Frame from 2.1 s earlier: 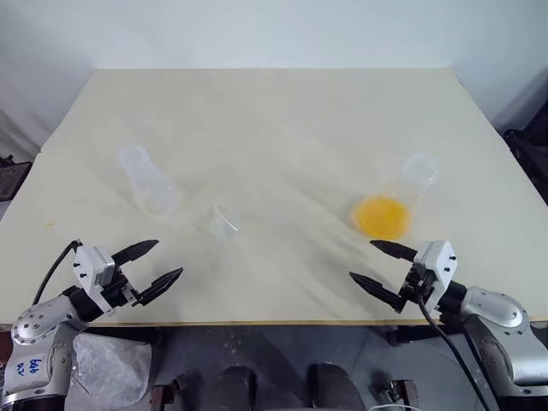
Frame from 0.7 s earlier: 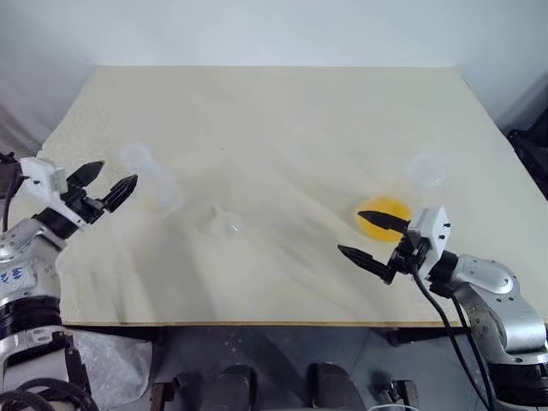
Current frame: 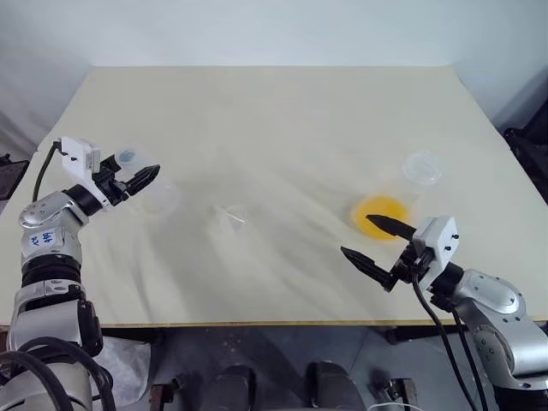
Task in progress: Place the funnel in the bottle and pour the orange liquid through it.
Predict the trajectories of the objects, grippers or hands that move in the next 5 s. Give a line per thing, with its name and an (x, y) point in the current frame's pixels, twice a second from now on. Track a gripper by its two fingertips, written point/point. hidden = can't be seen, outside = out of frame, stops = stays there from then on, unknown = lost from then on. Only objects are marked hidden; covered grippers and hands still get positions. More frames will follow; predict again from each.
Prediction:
frosted plastic conical bottle: (150, 182) (148, 178) (226, 179) (305, 199) (315, 223) stops
left gripper: (130, 153)/(160, 165) (137, 148)/(160, 159) (227, 147)/(244, 167) (317, 165)/(328, 194) (330, 189)/(342, 226) (329, 192)/(337, 230) (315, 183)/(325, 220) (273, 171)/(287, 205) (230, 160)/(248, 191) (181, 197)/(202, 227) (188, 202)/(205, 237)
right gripper: (366, 216)/(340, 247) (366, 216)/(341, 247) (379, 226)/(356, 260) (394, 234)/(372, 271) (402, 234)/(379, 271) (403, 227)/(379, 265) (405, 220)/(383, 260) (405, 218)/(386, 258) (406, 215)/(390, 257) (401, 209)/(388, 249) (398, 206)/(385, 248)

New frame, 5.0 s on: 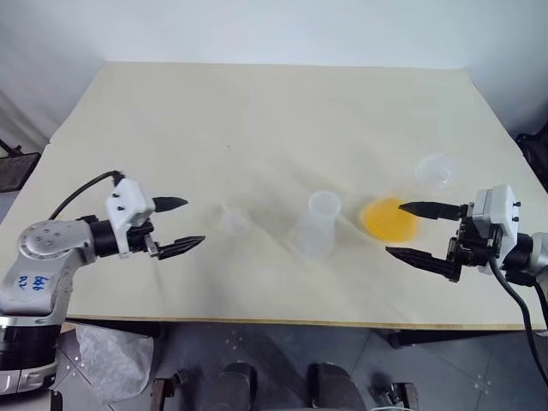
small clear funnel: (225, 223) (225, 223) (225, 223) (225, 223) (226, 215) (210, 202) (219, 190) (219, 179) (239, 169) (271, 169) (288, 188)
left gripper: (188, 202)/(205, 237) (208, 195)/(227, 227) (221, 185)/(238, 217) (219, 188)/(230, 223) (221, 205)/(226, 216) (208, 193)/(212, 198) (208, 183)/(211, 188) (209, 172)/(212, 177) (229, 162)/(231, 168) (260, 163)/(263, 168) (276, 180)/(277, 186)
right gripper: (398, 206)/(385, 248) (389, 208)/(374, 251) (386, 216)/(370, 258) (387, 219)/(368, 259) (389, 223)/(368, 263) (390, 222)/(369, 263) (390, 220)/(371, 261) (389, 219)/(370, 260) (385, 219)/(366, 261) (379, 224)/(360, 265) (378, 228)/(357, 267)

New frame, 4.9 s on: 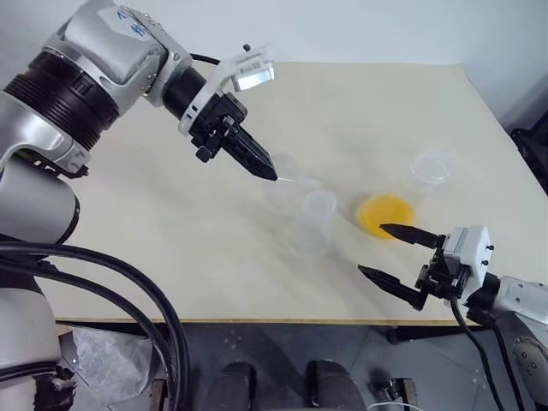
small clear funnel: (286, 182) (292, 190) (298, 193) (303, 195) (309, 195) (312, 196) (318, 195) (325, 194) stops
left gripper: (275, 175)/(277, 180) (282, 182)/(283, 188) (289, 184)/(290, 190) (296, 186)/(297, 193) (303, 176)/(303, 193) (308, 166)/(307, 196) (319, 156)/(319, 187) (329, 138)/(329, 171) (295, 102)/(295, 135) (247, 184)/(249, 225) (253, 181)/(261, 223)
right gripper: (379, 225)/(357, 265) (379, 233)/(357, 272) (381, 239)/(357, 278) (382, 245)/(357, 284) (383, 245)/(357, 284) (384, 244)/(357, 283) (385, 243)/(358, 282) (385, 240)/(358, 278) (402, 220)/(378, 259) (432, 220)/(405, 252) (479, 232)/(438, 255)

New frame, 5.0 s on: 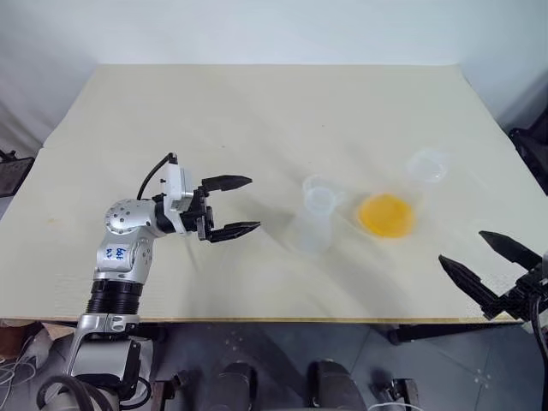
clear carafe: (399, 199) (399, 199) (399, 199) (397, 193) (394, 186) (386, 171) (387, 157) (390, 141) (385, 137) (382, 135) (382, 133)
orange liquid: (384, 218) (384, 218) (384, 218) (381, 213) (378, 207) (384, 192) (394, 171) (397, 154) (393, 151) (388, 147) (387, 144)
left gripper: (253, 181)/(261, 223) (257, 190)/(265, 233) (255, 193)/(265, 236) (255, 189)/(265, 233) (254, 186)/(264, 229) (261, 186)/(270, 228) (270, 182)/(278, 225) (276, 179)/(281, 222) (278, 180)/(283, 222) stops
right gripper: (479, 232)/(438, 255) (449, 193)/(411, 212) (430, 162)/(392, 179) (419, 154)/(384, 170) (410, 150)/(378, 162) (390, 133)/(357, 160) (364, 128)/(346, 165) (355, 118)/(346, 161) (342, 124)/(339, 164) (334, 130)/(334, 168) (332, 132)/(333, 169)

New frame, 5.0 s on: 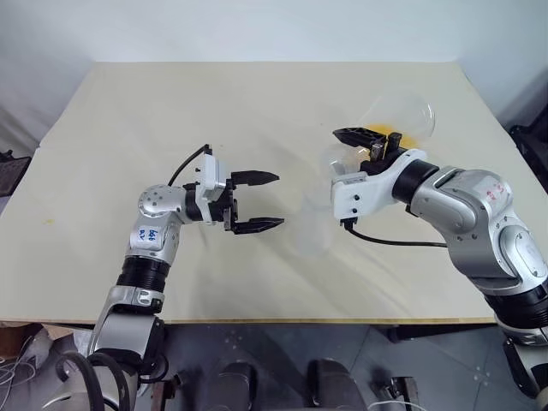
clear carafe: (382, 134) (390, 126) (392, 123) (390, 117) (389, 116) (396, 109) (397, 108) (394, 107) (390, 109) (386, 112) (385, 113)
orange liquid: (387, 144) (384, 139) (381, 140) (379, 140) (364, 156) (338, 185) (317, 220) (308, 234) (306, 237) (302, 237) (301, 237)
left gripper: (280, 177)/(285, 220) (280, 176)/(285, 219) (280, 178)/(285, 220) (280, 178)/(285, 220) (280, 178)/(285, 220) (280, 178)/(285, 220) (280, 179)/(285, 220) (277, 179)/(281, 221) (268, 177)/(270, 219) (266, 167)/(268, 211) (268, 155)/(270, 202)
right gripper: (332, 132)/(332, 170) (335, 128)/(337, 166) (336, 128)/(338, 167) (334, 125)/(337, 165) (332, 127)/(335, 165) (336, 122)/(341, 160) (336, 122)/(341, 161) (334, 125)/(339, 163) (331, 126)/(337, 164) (327, 131)/(334, 168) (328, 131)/(335, 169)

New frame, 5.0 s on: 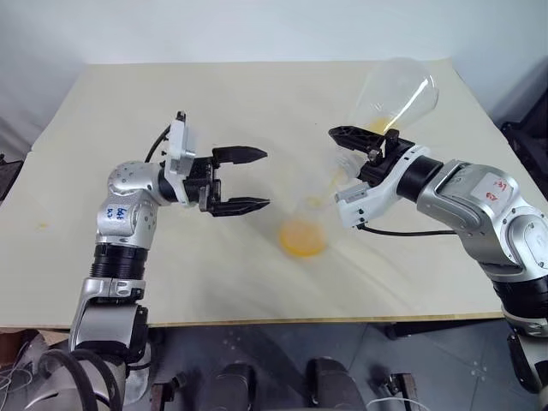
clear carafe: (385, 113) (385, 107) (384, 108) (384, 101) (382, 100) (379, 101) (369, 119) (367, 131) (404, 136) (423, 180) (420, 184)
right gripper: (328, 131)/(335, 169) (327, 127)/(334, 165) (325, 128)/(333, 166) (325, 125)/(333, 163) (322, 125)/(331, 162) (320, 124)/(329, 161) (316, 128)/(322, 163) (322, 124)/(325, 162) (402, 104)/(373, 125) (447, 141)/(414, 146) (456, 137)/(410, 146)

